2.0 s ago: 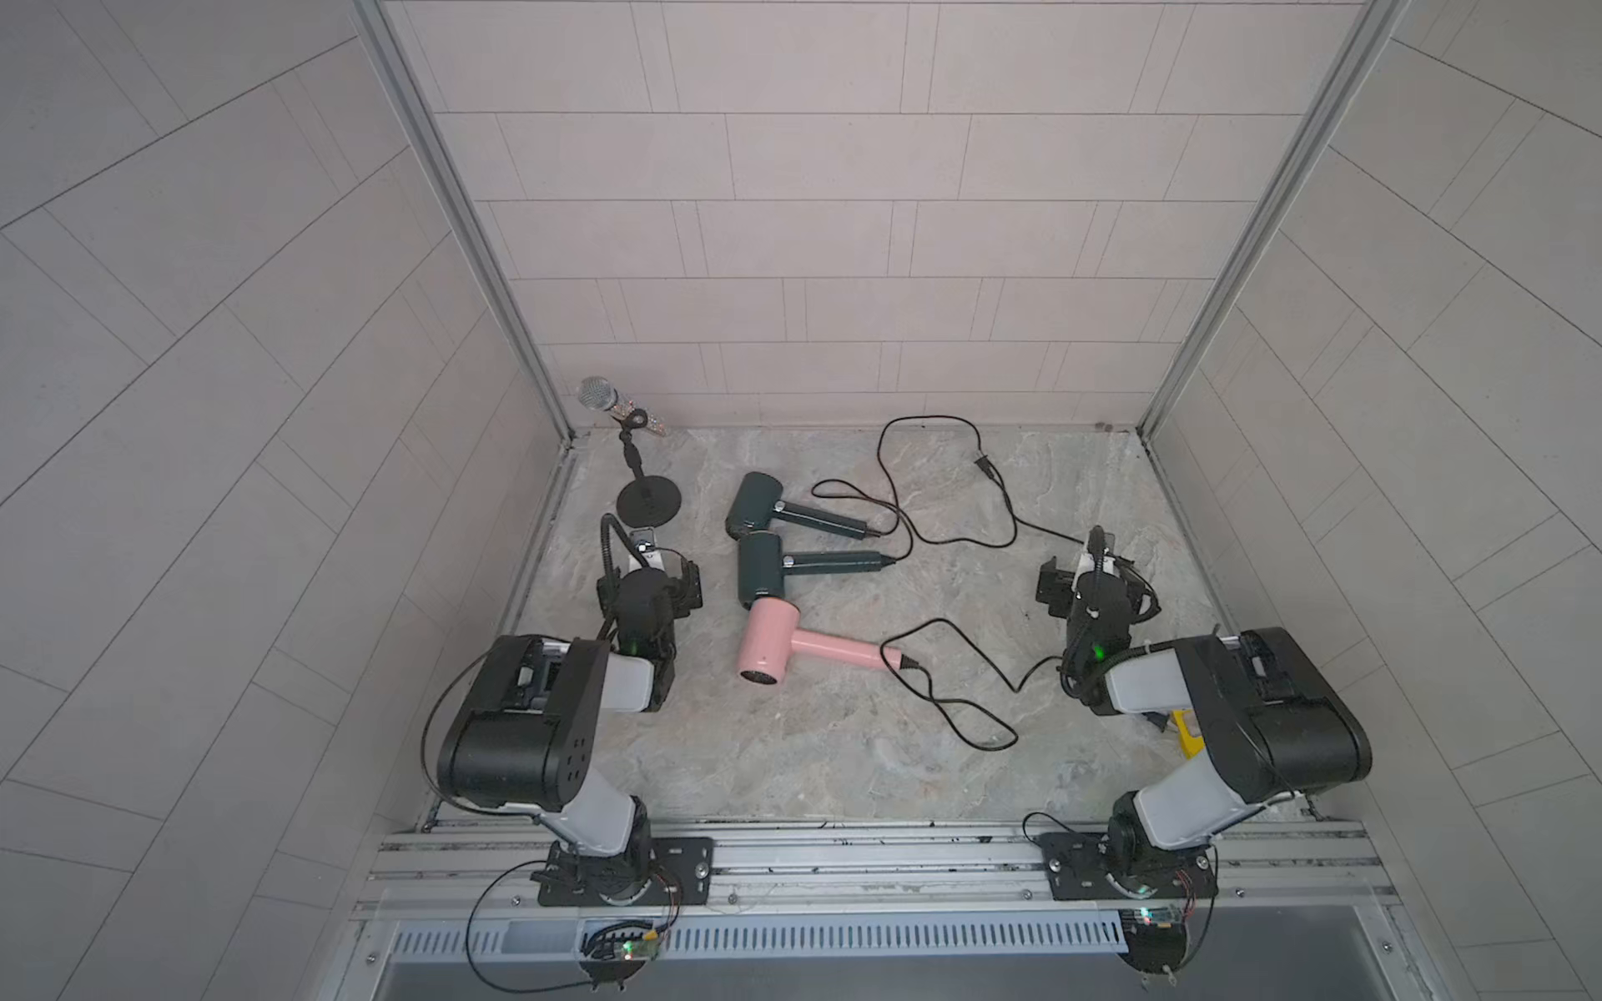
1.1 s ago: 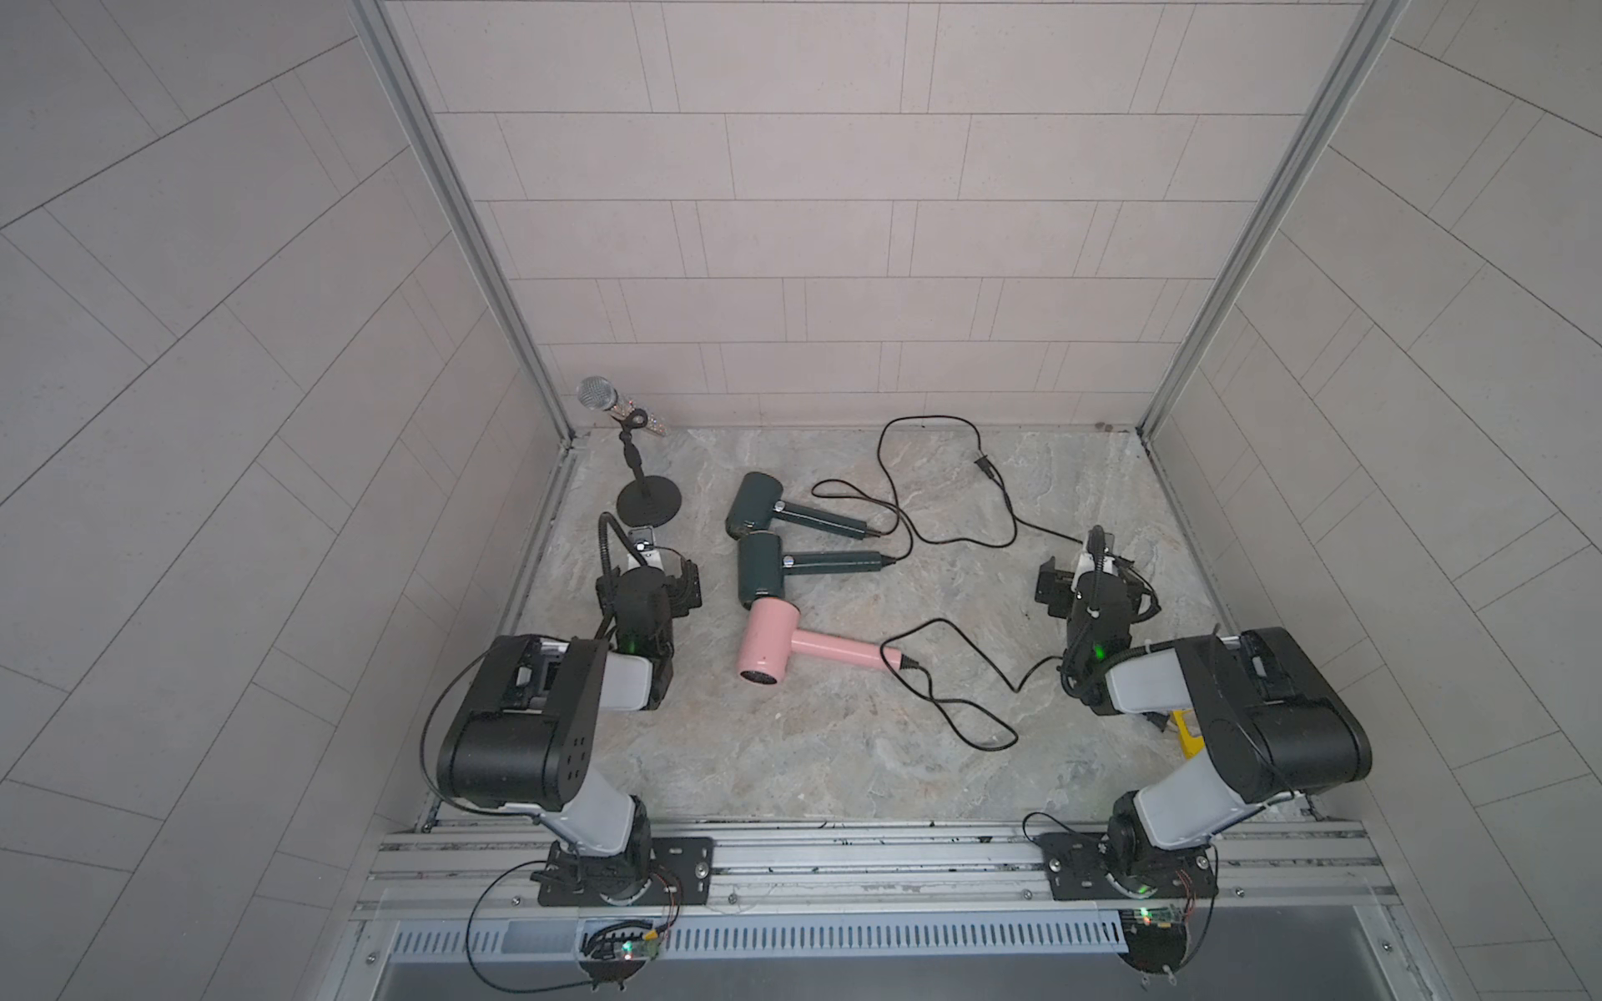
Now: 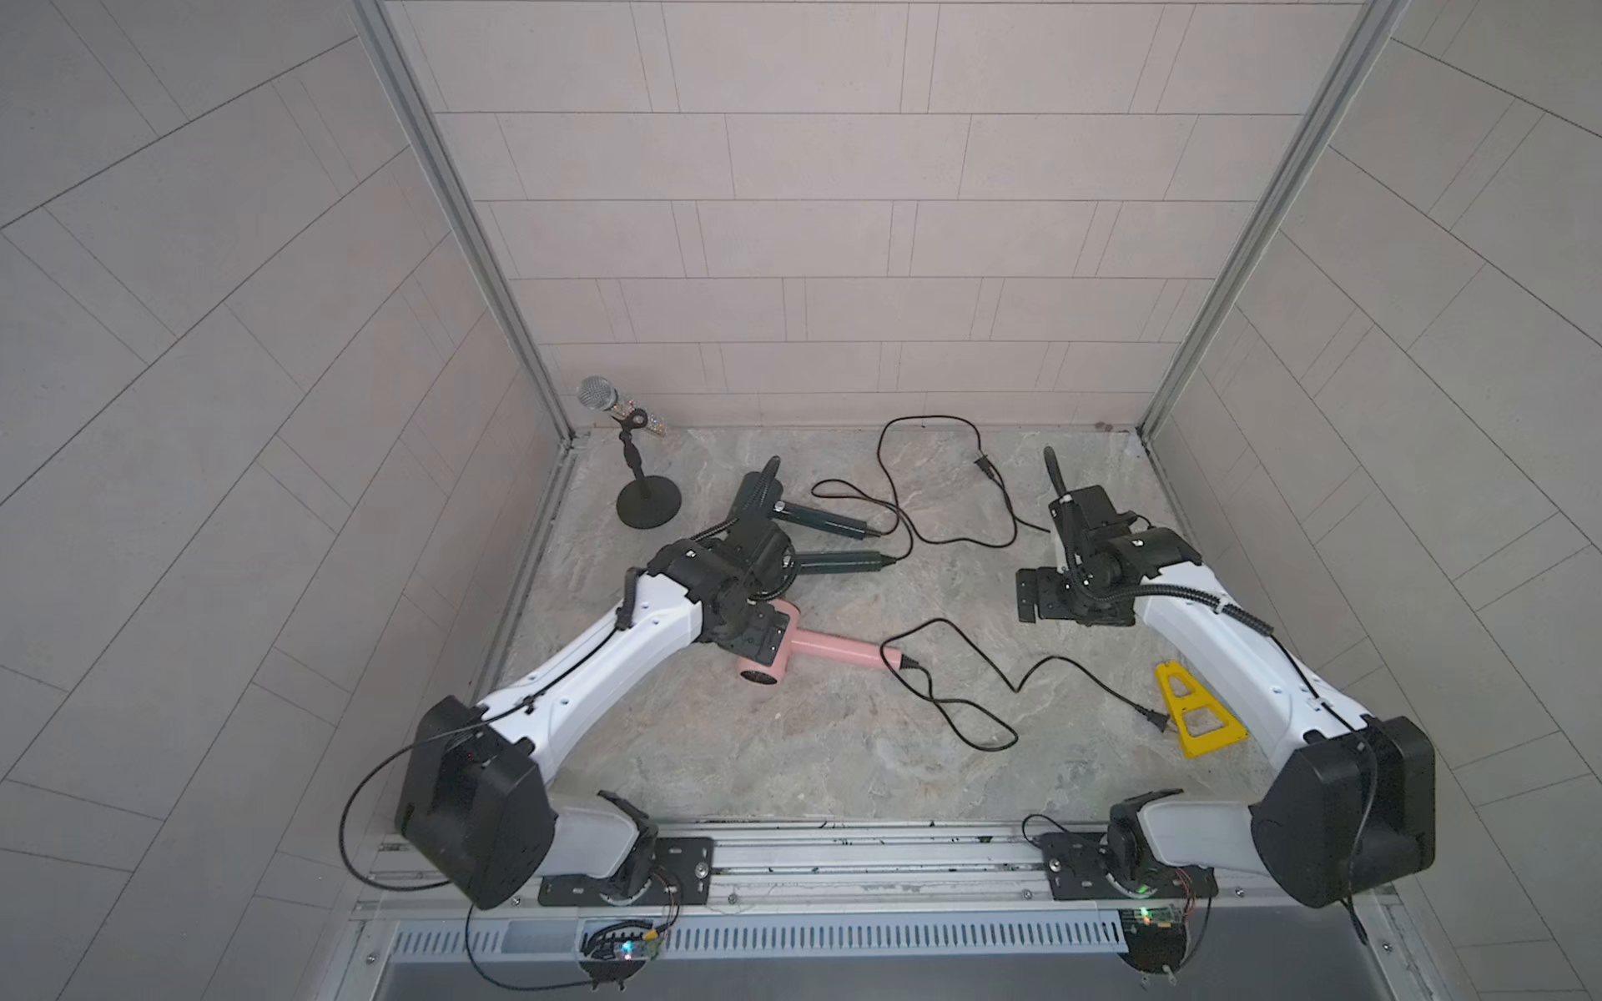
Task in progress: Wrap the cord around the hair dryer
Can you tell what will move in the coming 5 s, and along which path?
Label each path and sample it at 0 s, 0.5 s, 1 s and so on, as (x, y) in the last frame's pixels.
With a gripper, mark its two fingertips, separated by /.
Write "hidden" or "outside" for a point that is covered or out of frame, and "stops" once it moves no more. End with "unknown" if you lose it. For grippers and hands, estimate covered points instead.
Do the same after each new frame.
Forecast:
pink hair dryer: (801, 646) (801, 646) (801, 646) (790, 637) (736, 568) (742, 575) (749, 578) (747, 576) (727, 566) (739, 565) (720, 558)
black power cord: (986, 681) (986, 681) (986, 683) (972, 690) (926, 651) (918, 653) (920, 657) (915, 650) (911, 634) (917, 636) (930, 622)
left gripper: (731, 628)/(784, 641) (746, 641)/(798, 651) (746, 641)/(797, 651) (734, 625)/(781, 638) (673, 558)/(721, 573) (678, 562)/(726, 577) (684, 566)/(731, 581) (682, 564)/(730, 579) (665, 556)/(714, 569) (676, 553)/(724, 568) (658, 551)/(706, 563)
right gripper: (1024, 598)/(1081, 603) (1016, 628)/(1071, 631) (1012, 630)/(1064, 633) (998, 636)/(1040, 638) (956, 626)/(981, 651) (899, 617)/(933, 650) (879, 593)/(911, 625) (897, 561)/(920, 589) (941, 549)/(963, 581) (893, 568)/(916, 597) (917, 538)/(931, 560)

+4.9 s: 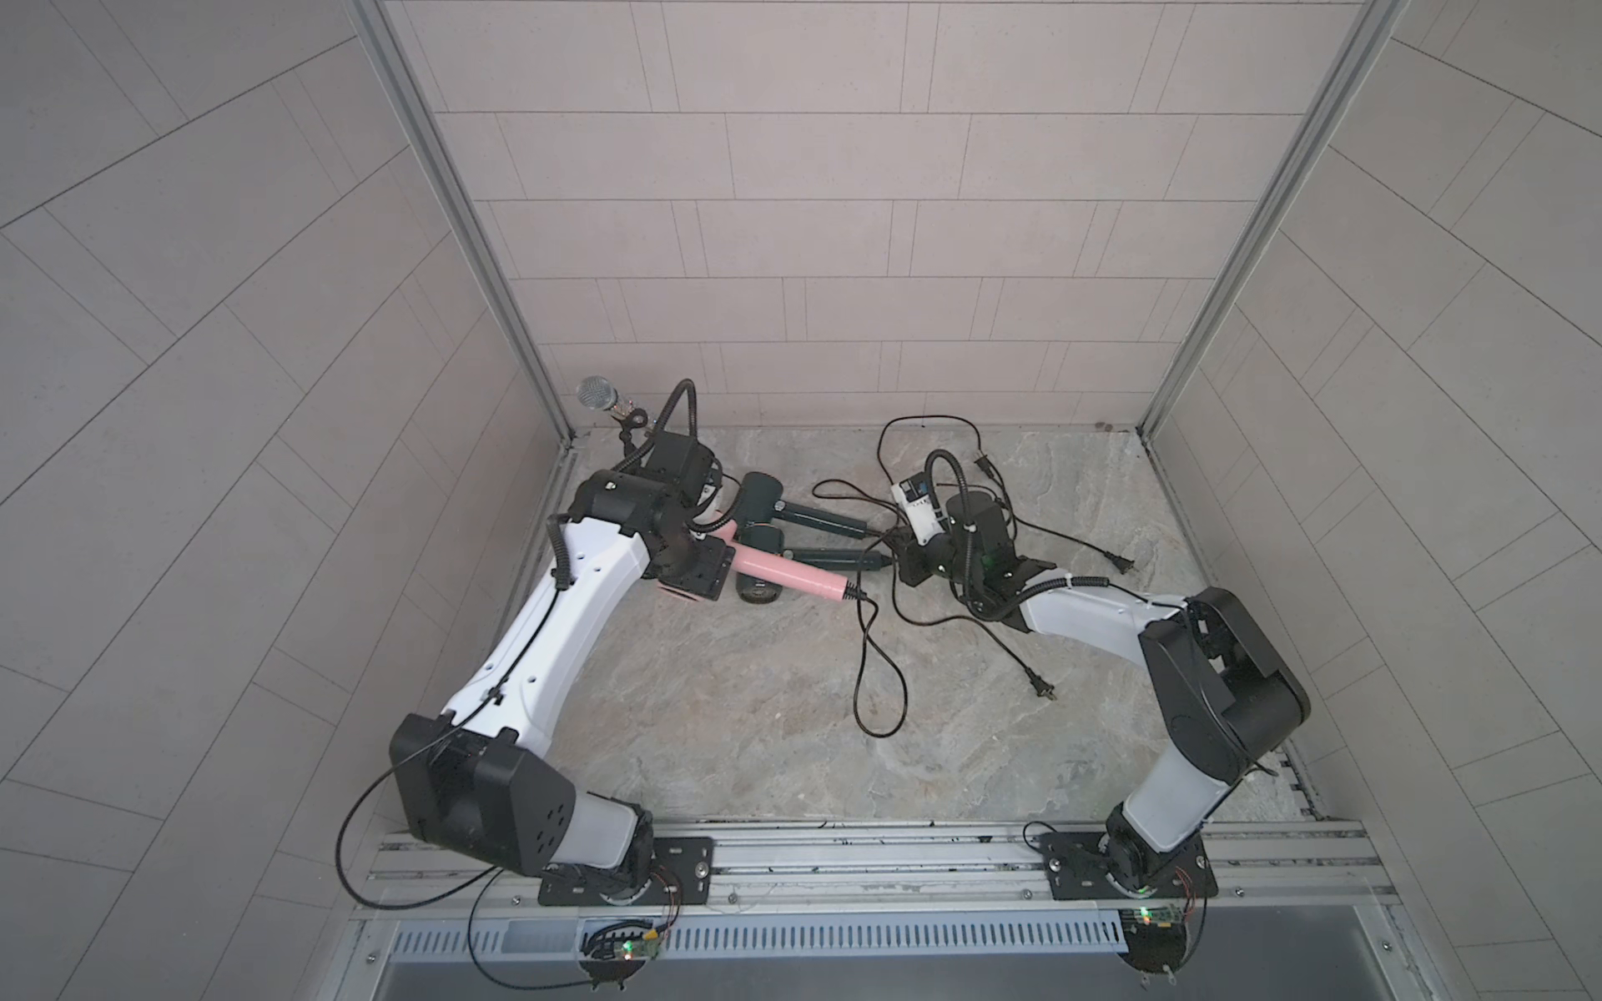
pink hair dryer: (741, 563) (636, 538) (609, 515) (713, 529) (823, 574) (843, 596) (775, 524) (698, 495) (692, 491) (703, 488) (714, 486)
black power cord: (919, 636) (976, 566) (968, 576) (958, 606) (978, 634) (994, 634) (992, 575) (987, 569) (968, 581) (944, 595) (921, 608)
left gripper: (678, 551)/(726, 566) (578, 551)/(628, 551) (553, 540)/(603, 532) (653, 538)/(702, 541) (758, 566)/(802, 582) (776, 586)/(818, 603) (706, 548)/(750, 554) (636, 524)/(683, 523) (630, 516)/(678, 513) (638, 510)/(686, 508) (647, 504)/(694, 502)
right gripper: (889, 538)/(904, 563) (1031, 536)/(1039, 546) (1023, 554)/(1033, 566) (965, 563)/(975, 574) (951, 536)/(961, 546) (1000, 512)/(1010, 522) (1029, 536)/(1037, 546) (1020, 561)/(1029, 571) (990, 574)/(1008, 590) (958, 585)/(986, 609) (925, 596)/(963, 627)

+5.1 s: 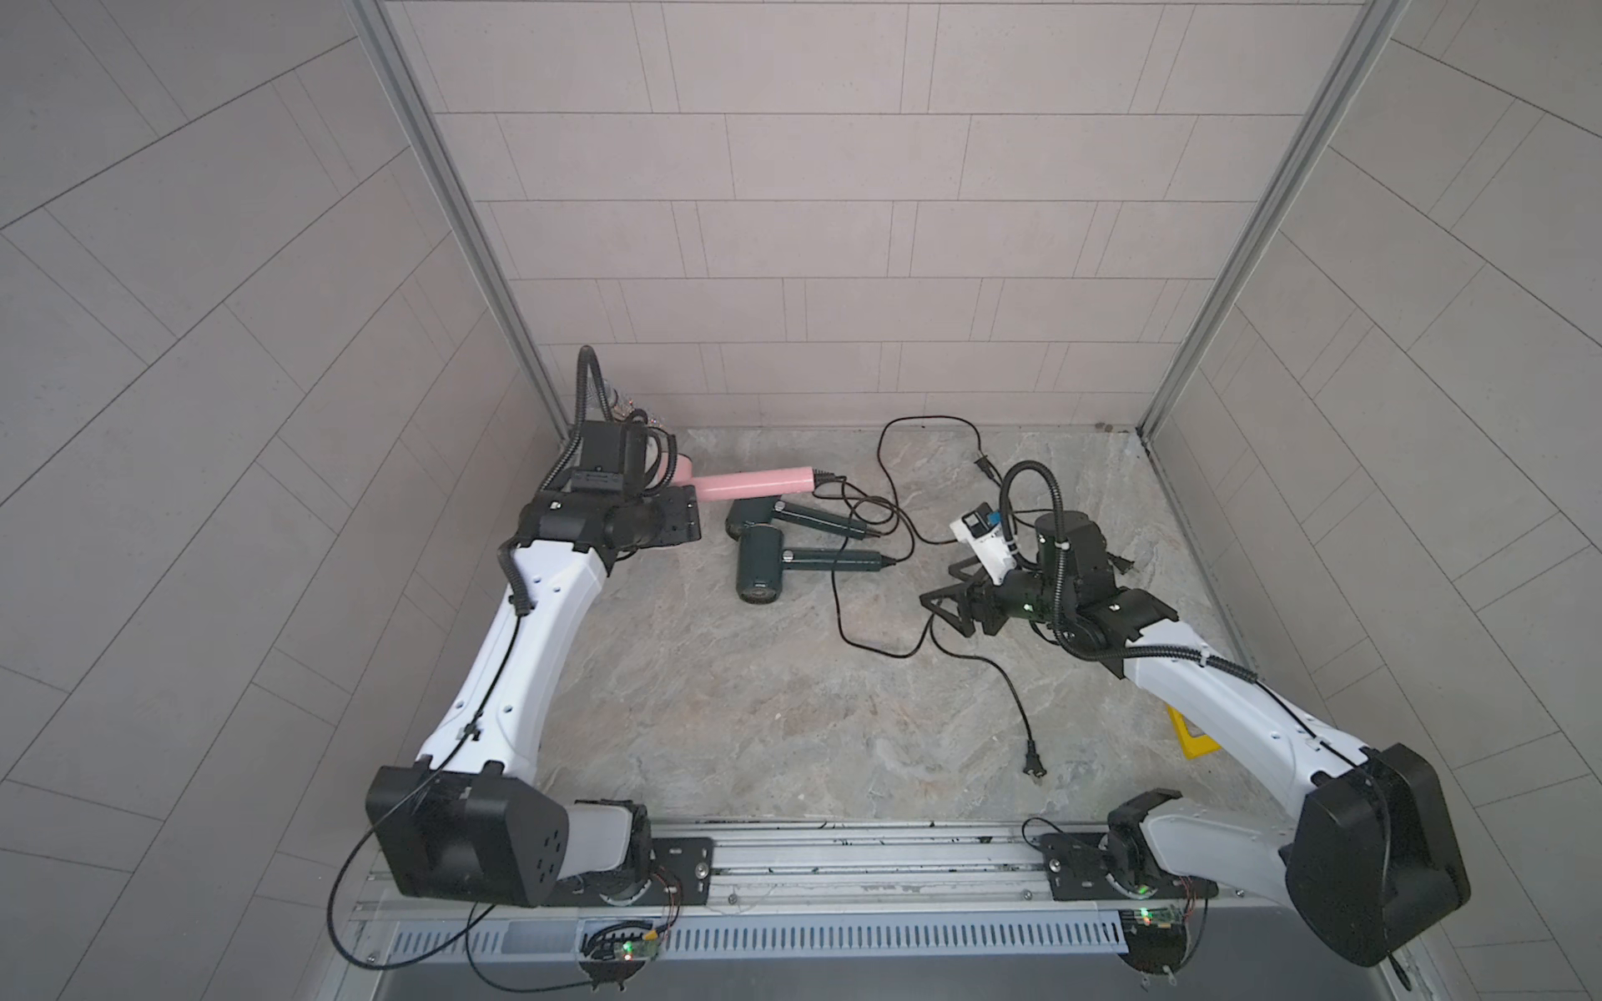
pink hair dryer: (716, 485) (759, 482) (762, 465) (760, 452) (750, 445) (726, 441) (801, 501) (844, 523) (804, 450) (778, 438) (798, 521)
black power cord: (916, 611) (929, 602) (938, 585) (943, 577) (948, 576) (939, 572) (964, 602) (977, 596) (971, 561) (949, 553) (969, 571)
left gripper: (648, 503)/(696, 500) (689, 502)/(737, 502) (697, 490)/(745, 492) (698, 482)/(746, 482) (692, 475)/(740, 472) (673, 462)/(719, 460) (744, 496)/(783, 515) (790, 526)/(831, 542) (764, 475)/(816, 470) (728, 460)/(771, 465) (746, 513)/(781, 528)
right gripper: (919, 598)/(959, 631) (905, 562)/(940, 602) (888, 547)/(916, 587) (880, 541)/(904, 578) (895, 553)/(910, 578) (925, 606)/(935, 616) (918, 572)/(928, 580) (941, 536)/(951, 545) (954, 551)/(964, 561) (944, 586)/(954, 596) (959, 536)/(969, 546)

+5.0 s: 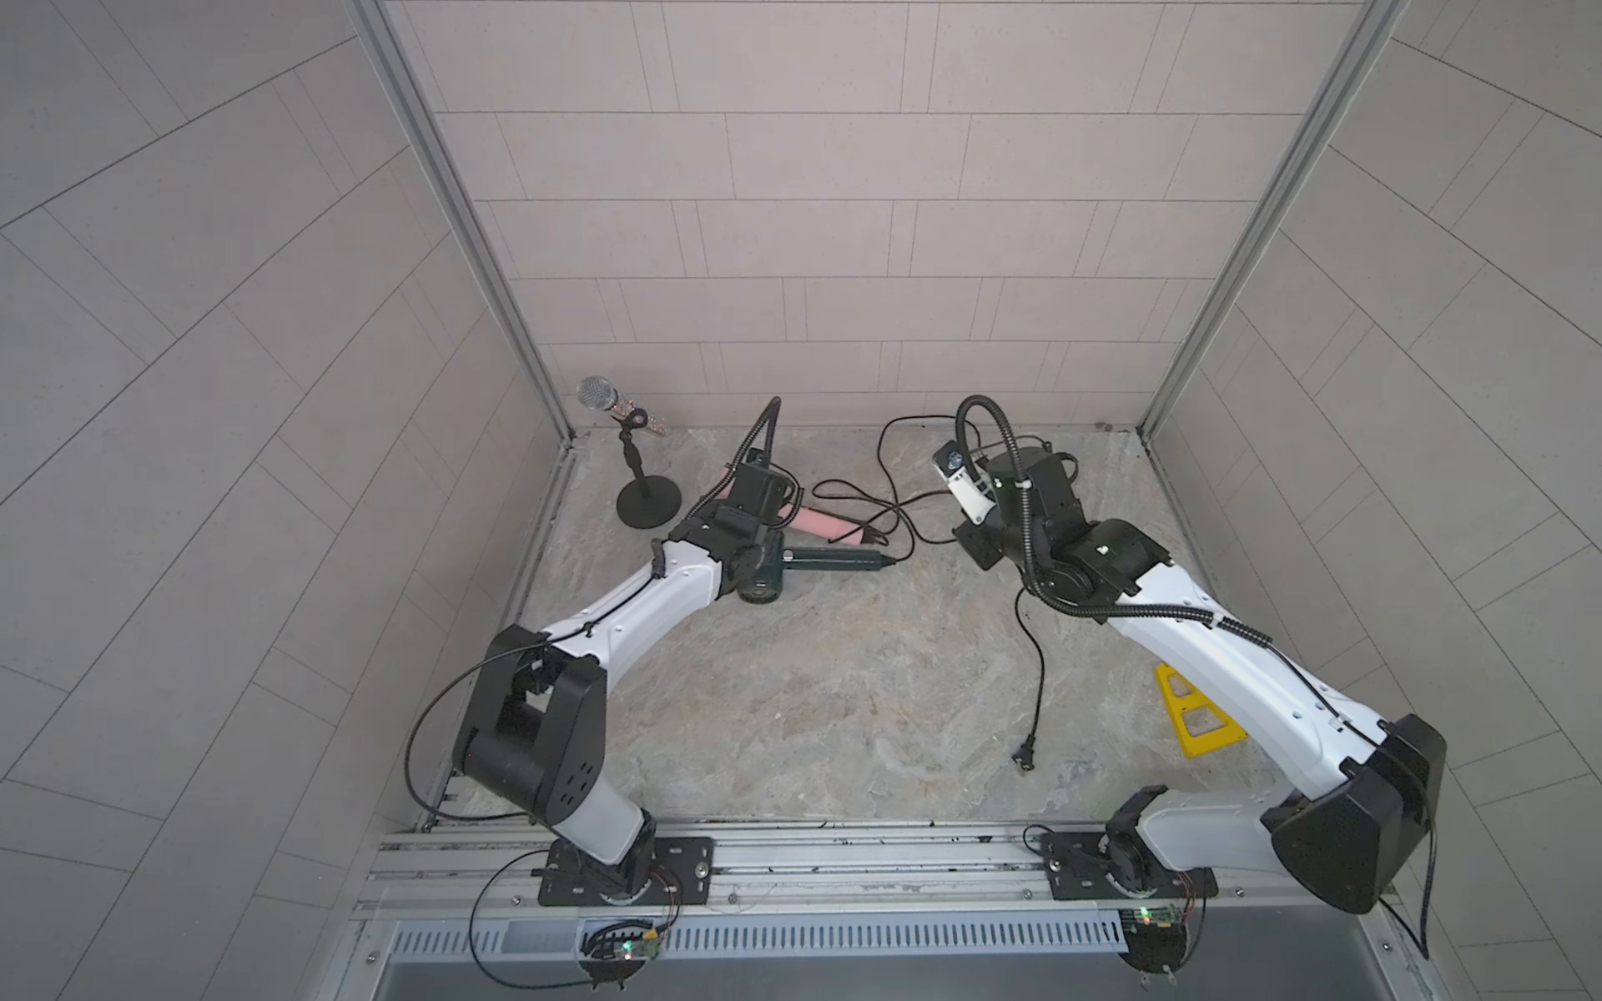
pink hair dryer: (798, 521) (801, 513) (804, 506) (801, 475) (796, 490) (792, 505) (798, 500) (798, 513) (808, 544) (829, 557) (822, 524)
black power cord: (969, 571) (979, 568) (989, 566) (964, 568) (950, 577) (936, 586) (929, 588) (929, 607) (955, 601) (975, 600) (971, 582)
left gripper: (746, 513)/(781, 528) (746, 519)/(787, 528) (746, 526)/(793, 528) (746, 503)/(791, 500) (742, 511)/(786, 512) (739, 519)/(782, 523) (751, 513)/(793, 521) (749, 513)/(789, 525) (754, 537)/(792, 552) (768, 563)/(812, 574) (763, 540)/(810, 543)
right gripper: (959, 536)/(969, 546) (967, 526)/(977, 536) (976, 516)/(986, 526) (921, 553)/(931, 563) (908, 575)/(918, 585) (894, 596)/(904, 606) (876, 616)/(886, 626) (887, 607)/(896, 617) (921, 558)/(931, 568) (921, 526)/(933, 538) (920, 545)/(936, 565)

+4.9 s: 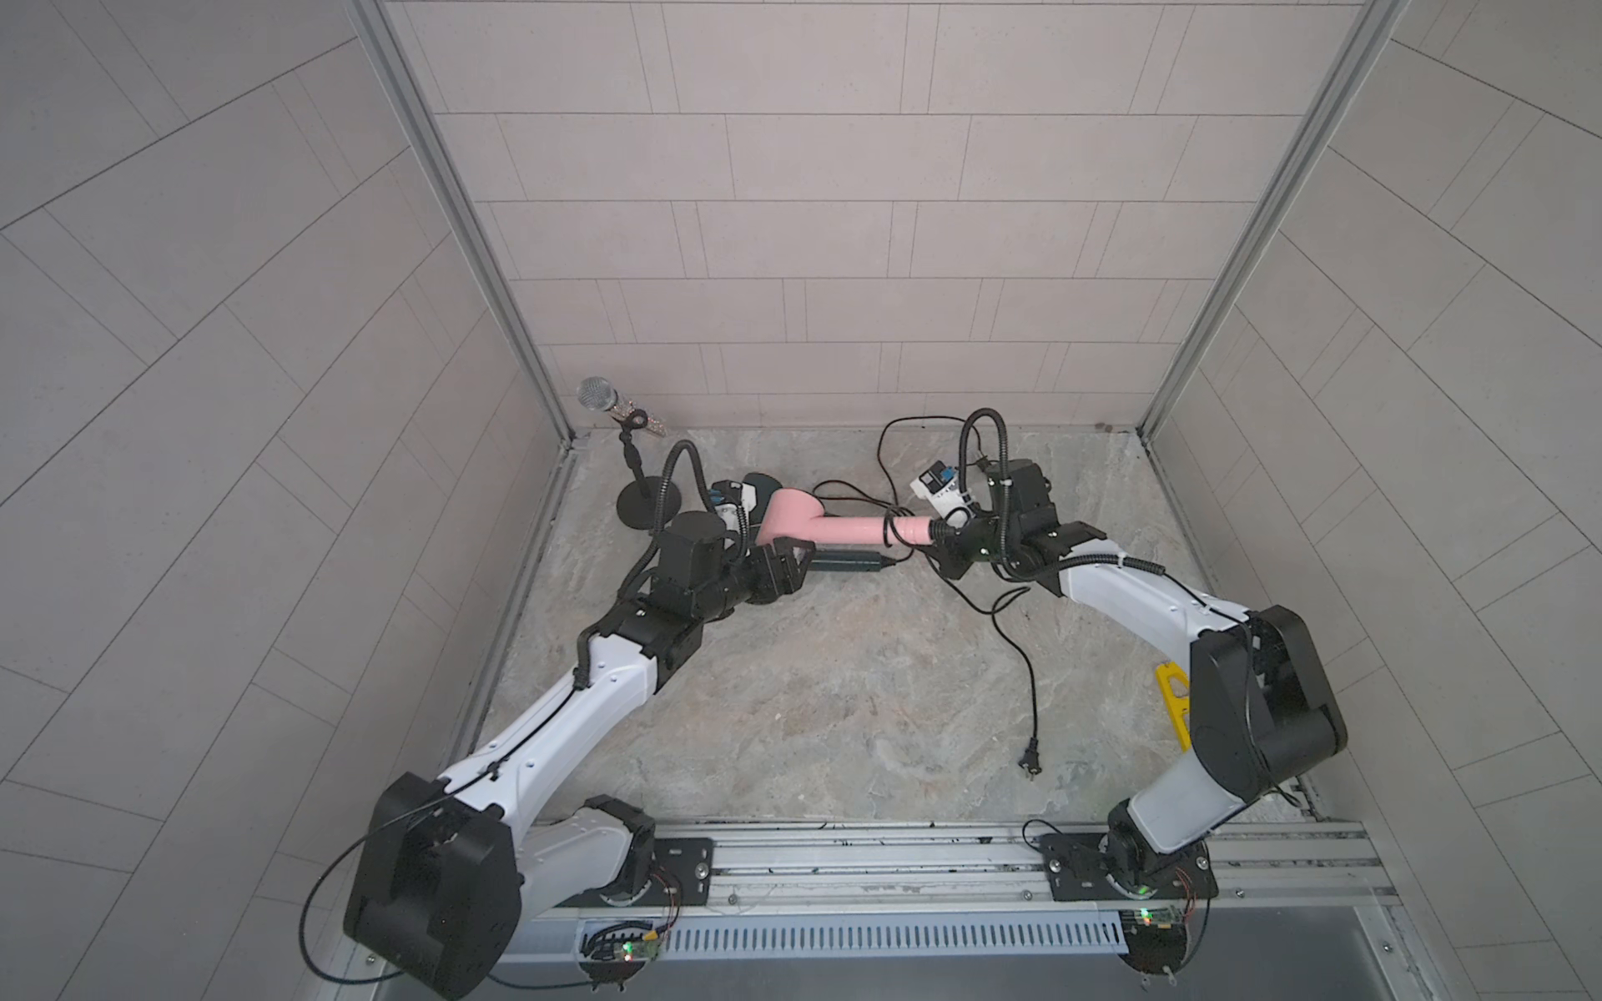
pink hair dryer: (826, 528) (806, 508) (793, 521) (795, 521) (817, 526) (829, 516) (803, 492) (777, 511) (776, 537) (804, 542) (809, 524)
black power cord: (976, 586) (951, 566) (941, 571) (945, 569) (950, 571) (945, 567) (927, 559) (919, 574) (915, 589) (925, 587) (925, 572)
left gripper: (766, 543)/(813, 546) (751, 528)/(798, 531) (736, 533)/(781, 541) (736, 531)/(781, 537) (756, 532)/(800, 542) (768, 523)/(811, 536) (749, 506)/(792, 513) (727, 518)/(771, 527) (723, 533)/(766, 547) (743, 539)/(787, 552) (748, 531)/(796, 536)
right gripper: (926, 541)/(936, 558) (896, 561)/(936, 593) (916, 571)/(951, 603) (943, 569)/(962, 589) (946, 551)/(957, 563) (929, 548)/(939, 559) (906, 578)/(916, 591) (894, 580)/(904, 591) (886, 563)/(896, 573) (905, 542)/(916, 553) (918, 545)/(932, 558)

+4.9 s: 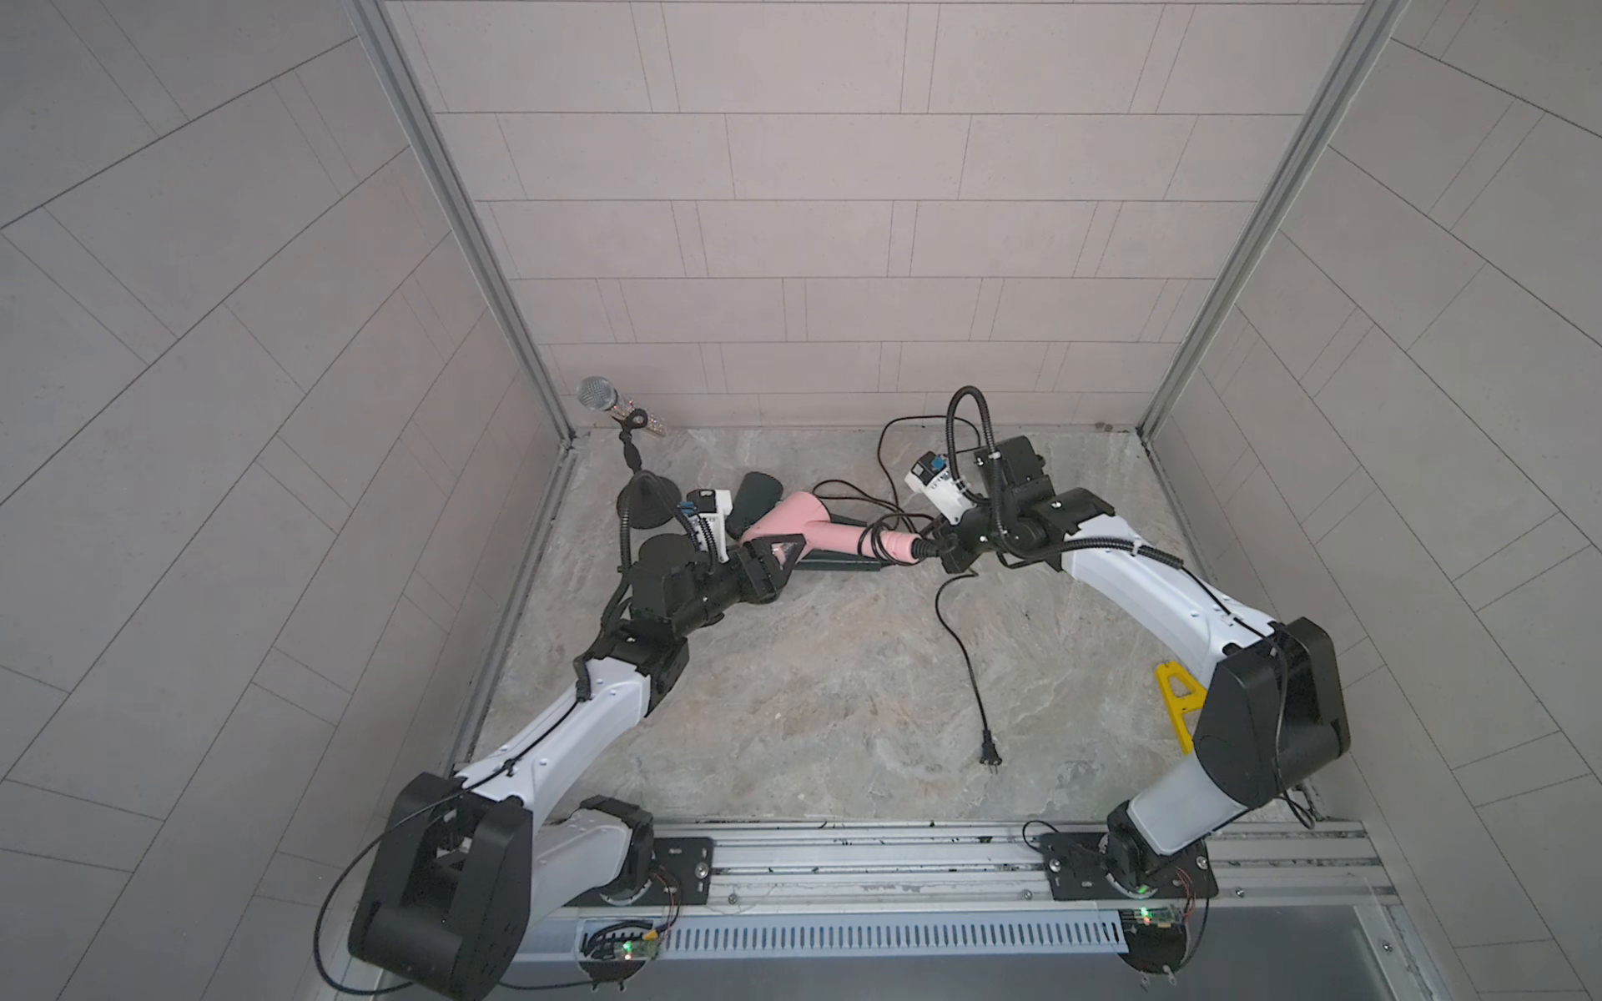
pink hair dryer: (816, 528) (781, 506) (781, 506) (783, 506) (784, 504) (771, 493) (778, 507) (804, 528) (845, 537) (843, 506) (827, 488)
black power cord: (931, 576) (901, 556) (889, 543) (893, 543) (894, 539) (874, 546) (867, 556) (882, 566) (922, 571) (923, 540) (914, 534)
left gripper: (756, 533)/(804, 541) (718, 523)/(766, 518) (723, 521)/(768, 521) (723, 521)/(768, 518) (725, 519)/(771, 516) (714, 508)/(757, 508) (720, 512)/(761, 520) (743, 522)/(785, 536) (776, 531)/(824, 543) (773, 511)/(823, 513) (760, 499)/(809, 494)
right gripper: (921, 541)/(934, 553) (906, 563)/(924, 576) (919, 571)/(949, 596) (917, 602)/(936, 627) (916, 616)/(928, 629) (894, 646)/(904, 656) (893, 610)/(902, 620) (909, 550)/(919, 560) (951, 508)/(961, 518) (949, 539)/(959, 549) (925, 593)/(935, 603)

